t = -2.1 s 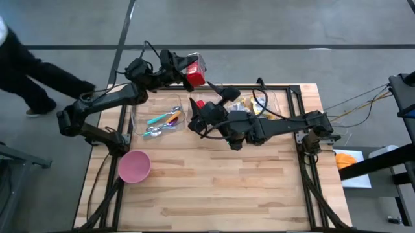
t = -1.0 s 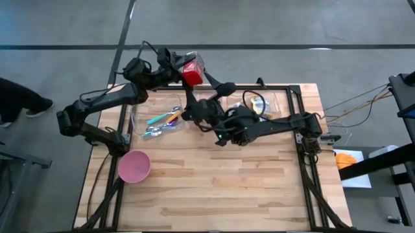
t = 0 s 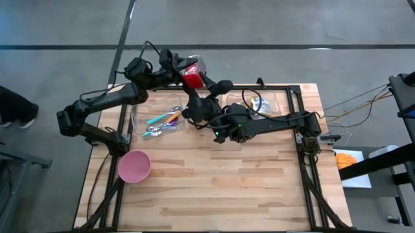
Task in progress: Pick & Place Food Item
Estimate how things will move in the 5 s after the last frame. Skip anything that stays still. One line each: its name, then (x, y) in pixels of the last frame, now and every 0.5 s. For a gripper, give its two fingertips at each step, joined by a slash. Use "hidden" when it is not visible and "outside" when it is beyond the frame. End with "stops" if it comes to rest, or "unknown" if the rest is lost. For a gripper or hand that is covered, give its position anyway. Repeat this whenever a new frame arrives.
red-capped spice jar: (195, 71) (194, 71) (196, 73) (198, 74) (199, 73) (200, 72) (200, 72) (199, 73) (198, 72) (196, 75) (201, 78)
robot's left gripper: (205, 72)/(198, 61) (205, 72)/(198, 61) (206, 75)/(198, 61) (207, 76)/(198, 63) (206, 75)/(198, 64) (205, 72)/(197, 63) (206, 72)/(197, 63) (203, 73)/(195, 66) (202, 74)/(195, 68) (203, 80)/(197, 75) (200, 84)/(196, 80)
robot's right gripper: (189, 83)/(200, 73) (191, 82)/(200, 74) (193, 84)/(202, 76) (195, 84)/(204, 77) (197, 84)/(207, 77) (199, 82)/(210, 75) (199, 82)/(210, 76) (198, 87)/(207, 80) (197, 87)/(207, 79) (195, 88)/(204, 79) (200, 89)/(209, 80)

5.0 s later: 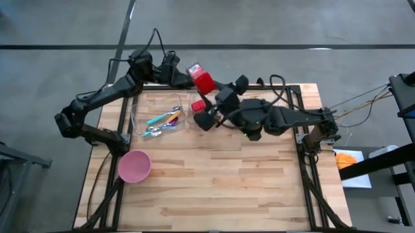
red-capped spice jar: (201, 78) (204, 77) (207, 77) (210, 76) (206, 85) (204, 91) (205, 95) (207, 98) stops
robot's left gripper: (200, 84)/(196, 80) (187, 86)/(184, 86) (180, 90)/(178, 92) (172, 86)/(171, 93) (167, 93)/(167, 100) (164, 92)/(164, 99) (164, 93)/(164, 100) (164, 93)/(164, 100) (164, 93)/(164, 100) (157, 97)/(153, 108) (149, 105)/(145, 118)
robot's right gripper: (200, 89)/(209, 80) (209, 86)/(216, 79) (213, 76)/(220, 72) (210, 81)/(216, 77) (207, 92)/(212, 88) (205, 95)/(211, 91) (204, 101)/(211, 98) (204, 104)/(212, 102) (204, 102)/(215, 98) (203, 99)/(213, 91) (216, 113)/(222, 104)

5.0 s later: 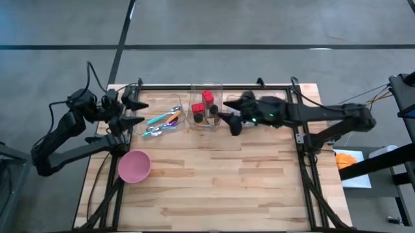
robot's left gripper: (149, 105)/(145, 118) (148, 111)/(145, 124) (140, 123)/(134, 138) (140, 129)/(135, 143) (154, 128)/(149, 141) (163, 133)/(158, 146) (162, 139)/(160, 155) (161, 142)/(159, 158) stops
robot's right gripper: (216, 113)/(222, 104) (233, 121)/(238, 114) (247, 144)/(244, 129) (261, 149)/(255, 135) (264, 152)/(258, 139) (264, 149)/(258, 136) (262, 151)/(258, 136) (259, 155)/(255, 142) (261, 158)/(256, 144) (268, 159)/(262, 144) (270, 158)/(264, 143)

